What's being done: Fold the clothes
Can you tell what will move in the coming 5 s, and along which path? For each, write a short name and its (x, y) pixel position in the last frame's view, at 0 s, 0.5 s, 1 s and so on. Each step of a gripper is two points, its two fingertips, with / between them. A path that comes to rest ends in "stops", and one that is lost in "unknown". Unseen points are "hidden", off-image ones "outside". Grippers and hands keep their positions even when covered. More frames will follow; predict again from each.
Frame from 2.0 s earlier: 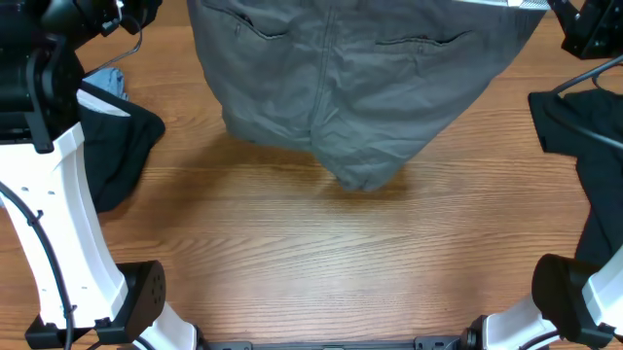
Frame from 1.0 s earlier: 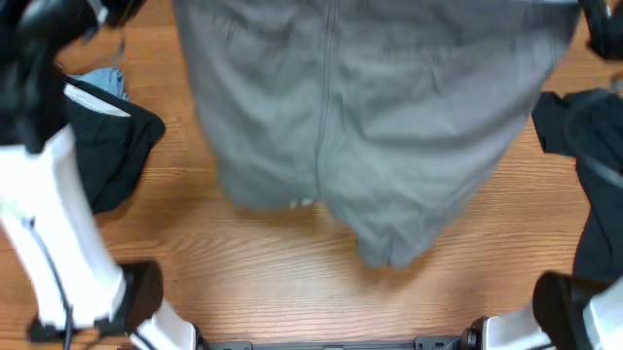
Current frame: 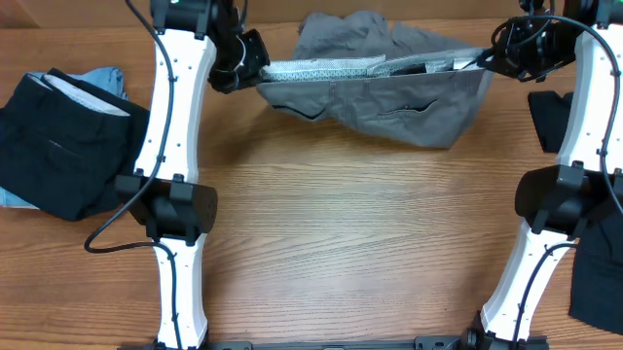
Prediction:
grey shorts: (380, 81) (379, 90) (377, 101) (373, 115) (367, 124) (367, 124) (367, 125) (367, 126) (367, 128) (371, 140) (375, 157)
robot's left gripper: (259, 81)/(259, 81) (256, 119)/(256, 119) (256, 141)/(257, 141) (231, 168)/(256, 166) (229, 113)/(270, 108) (300, 129)/(300, 129) (299, 163)/(299, 163) (293, 167)/(293, 167) (294, 164)/(294, 164) (283, 186)/(283, 186) (261, 164)/(261, 164)
robot's right gripper: (480, 64)/(480, 64) (476, 91)/(476, 91) (460, 173)/(460, 173) (431, 204)/(451, 213) (444, 145)/(493, 162) (445, 150)/(446, 150) (427, 199)/(427, 199) (426, 226)/(427, 226) (432, 181)/(432, 181) (423, 231)/(423, 231) (417, 247)/(417, 247)

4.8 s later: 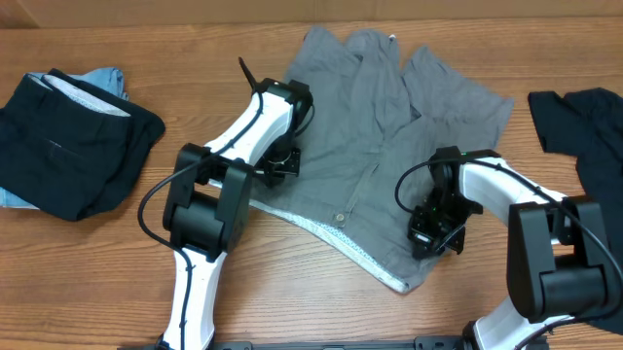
grey shorts: (375, 157) (375, 157) (375, 157) (373, 157) (349, 146) (337, 140) (337, 140) (337, 140) (335, 144) (332, 150) (329, 156)
robot's left gripper: (268, 185)/(268, 185) (292, 90)/(292, 90) (307, 171)/(307, 171) (282, 207)/(282, 207) (228, 170)/(228, 170) (234, 99)/(234, 99) (290, 114)/(290, 114) (300, 164)/(300, 164) (285, 200)/(285, 200) (260, 209)/(260, 209) (234, 174)/(234, 174)
robot's right gripper: (418, 259)/(418, 260) (424, 148)/(424, 148) (454, 130)/(454, 130) (469, 120)/(469, 120) (470, 110)/(470, 110) (456, 122)/(456, 122) (443, 140)/(443, 140) (440, 152)/(440, 152) (439, 177)/(439, 177) (447, 214)/(447, 214) (457, 189)/(457, 189)

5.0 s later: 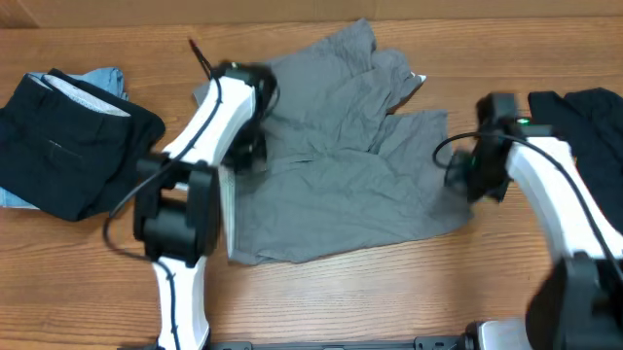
grey shorts: (329, 156) (330, 155) (332, 155) (332, 155) (380, 154) (380, 154) (380, 153) (377, 151) (370, 149) (364, 147) (358, 145)
robot's left gripper: (234, 174)/(234, 174) (263, 86)/(263, 86) (275, 89)/(275, 89) (277, 105)/(277, 105) (273, 105)/(273, 105) (299, 90)/(299, 90) (300, 104)/(300, 104) (283, 105)/(283, 105) (269, 104)/(269, 104) (262, 98)/(263, 98) (274, 110)/(278, 109)
robot's right gripper: (457, 189)/(457, 189) (431, 46)/(431, 46) (382, 63)/(382, 63) (391, 93)/(391, 93) (456, 118)/(456, 118) (427, 100)/(427, 100) (447, 73)/(447, 73) (454, 91)/(454, 91) (512, 74)/(512, 74) (455, 101)/(455, 101) (458, 111)/(458, 111)

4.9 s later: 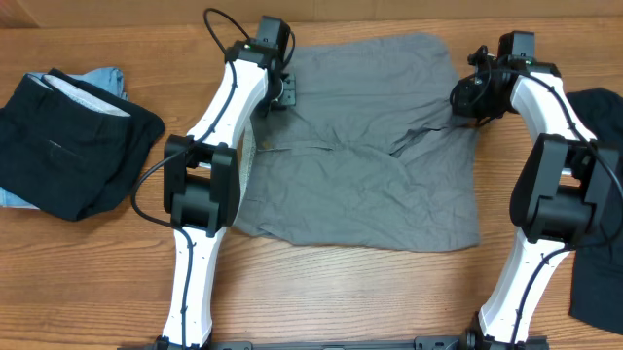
robot's left gripper: (275, 104)/(279, 104) (245, 100)/(251, 99) (203, 69)/(235, 63) (231, 113)/(273, 111) (226, 177)/(270, 173) (228, 213)/(270, 205) (228, 224)/(272, 215) (228, 234)/(271, 222) stops
robot's right gripper: (455, 107)/(455, 107) (491, 102)/(496, 103) (535, 59)/(577, 79) (519, 117)/(565, 150) (480, 200)/(520, 236) (464, 213)/(499, 250) (458, 212)/(490, 249) (456, 212)/(486, 248) (454, 218)/(484, 253) stops

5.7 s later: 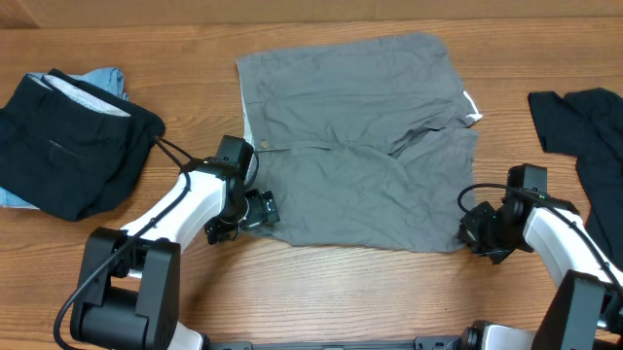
grey shorts: (358, 145) (356, 146) (353, 145) (353, 144) (353, 154) (349, 142) (344, 125) (339, 119) (332, 116) stops
robot's left gripper: (229, 237)/(271, 221) (250, 230)/(251, 230) (247, 229)/(247, 229) (239, 220)/(240, 220) (245, 240)/(245, 240) (235, 196)/(236, 196) (224, 162)/(225, 162) (221, 137)/(221, 137) (212, 123)/(213, 122) (194, 126)/(216, 111) (219, 81)/(220, 81)
robot's right gripper: (462, 237)/(465, 241) (464, 235)/(464, 236) (469, 231)/(469, 231) (480, 215)/(480, 215) (491, 226)/(491, 226) (496, 179)/(496, 179) (470, 119)/(470, 119) (460, 75)/(460, 75) (432, 67)/(432, 68) (415, 55)/(435, 67) (418, 72)/(422, 73)

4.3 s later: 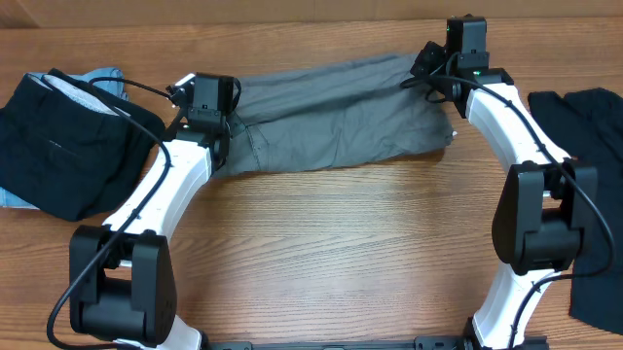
robot's left gripper: (211, 124)/(214, 122) (179, 88)/(218, 72) (243, 111)/(243, 111) (262, 120)/(262, 120) (264, 100)/(265, 100) (294, 98)/(294, 98) (303, 110)/(303, 110) (273, 71)/(273, 71) (273, 73)/(273, 73) (265, 91)/(265, 91) (232, 91)/(233, 91)
robot's right gripper: (426, 61)/(426, 61) (400, 57)/(438, 67) (414, 89)/(414, 89) (399, 100)/(399, 100) (390, 62)/(390, 62) (395, 68)/(395, 68) (409, 96)/(409, 96) (413, 97)/(413, 97) (404, 72)/(404, 72) (391, 82)/(391, 82) (387, 80)/(387, 80)

